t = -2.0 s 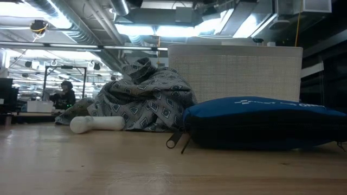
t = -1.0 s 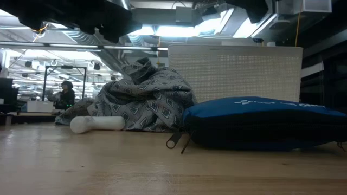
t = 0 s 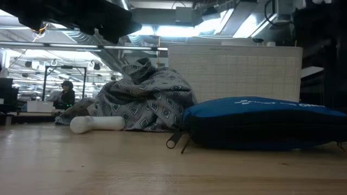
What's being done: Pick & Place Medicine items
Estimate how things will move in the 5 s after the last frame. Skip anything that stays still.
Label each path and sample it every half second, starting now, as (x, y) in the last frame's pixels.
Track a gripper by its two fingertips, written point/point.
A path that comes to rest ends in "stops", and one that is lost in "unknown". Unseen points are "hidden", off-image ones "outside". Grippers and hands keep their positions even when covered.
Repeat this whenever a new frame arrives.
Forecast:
robot's right gripper: (345, 71)/(335, 83) outside outside outside outside outside (338, 91)/(334, 90) outside outside outside outside

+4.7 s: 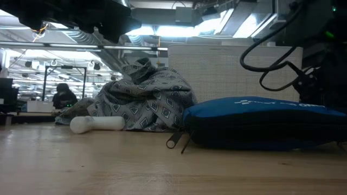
small yellow translucent bottle: hidden hidden hidden hidden hidden hidden hidden hidden hidden (277, 60) (202, 14)
robot's left gripper: (141, 22)/(131, 12) (141, 22)/(131, 12) (141, 22)/(131, 12) (141, 23)/(131, 12) (141, 23)/(130, 11) (141, 23)/(130, 11) (141, 23)/(130, 11) (141, 23)/(130, 11) (141, 23)/(130, 11) outside outside
robot's right gripper: outside outside outside (332, 98)/(336, 97) outside outside outside outside (344, 103)/(346, 102) (264, 55)/(267, 58) outside/(194, 3)

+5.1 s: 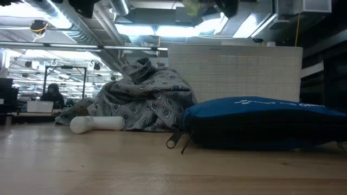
small yellow translucent bottle: (191, 4) (150, 0) hidden (136, 0) (137, 0) hidden (76, 2) (52, 8) hidden hidden hidden
robot's left gripper: outside outside outside outside outside outside outside (12, 26)/outside outside outside outside
robot's right gripper: outside outside outside outside outside outside outside outside/(147, 7) stops

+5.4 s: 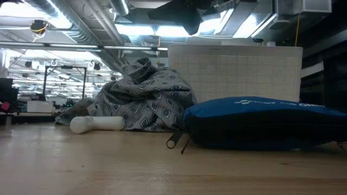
white bottle with narrow neck: hidden hidden hidden hidden (3, 119) (46, 80) hidden hidden hidden hidden hidden
robot's left gripper: outside outside outside outside outside (70, 73)/(69, 74) outside outside outside outside outside
robot's right gripper: outside/(149, 9) outside/(149, 10) outside/(150, 13) outside/(153, 17) (151, 0)/(153, 18) outside/(148, 9) outside outside outside outside outside

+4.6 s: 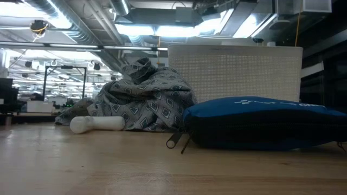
white bottle with narrow neck: hidden hidden (175, 26) (296, 51) hidden hidden hidden hidden hidden hidden hidden
robot's left gripper: outside outside outside outside outside outside outside (109, 13)/(107, 6) (92, 79)/(92, 80) (109, 102)/(108, 109) (107, 124)/(102, 130)
robot's right gripper: outside outside (166, 5)/(168, 8) (272, 40)/(271, 45) outside outside outside outside/(343, 14) outside/(244, 19) outside/(203, 15) outside/(203, 14)

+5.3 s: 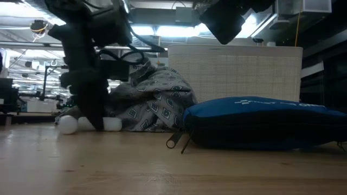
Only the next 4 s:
long white cylindrical container: (99, 123) (98, 124) (98, 124) (98, 124) (100, 125) (99, 124) (120, 89) (143, 22) (148, 1)
small round white pill bottle: (68, 125) (49, 125) stops
robot's left gripper: (97, 133)/(93, 135) (95, 130)/(89, 133) (95, 117)/(87, 122) (82, 120)/(76, 125) (77, 135)/(70, 139) (74, 135)/(71, 135) (86, 112)/(85, 112) (123, 22)/(122, 22) outside
robot's right gripper: outside/(204, 15) outside/(205, 16) outside/(206, 18) outside/(207, 16) outside/(207, 16) outside/(207, 16) outside/(205, 18) outside outside

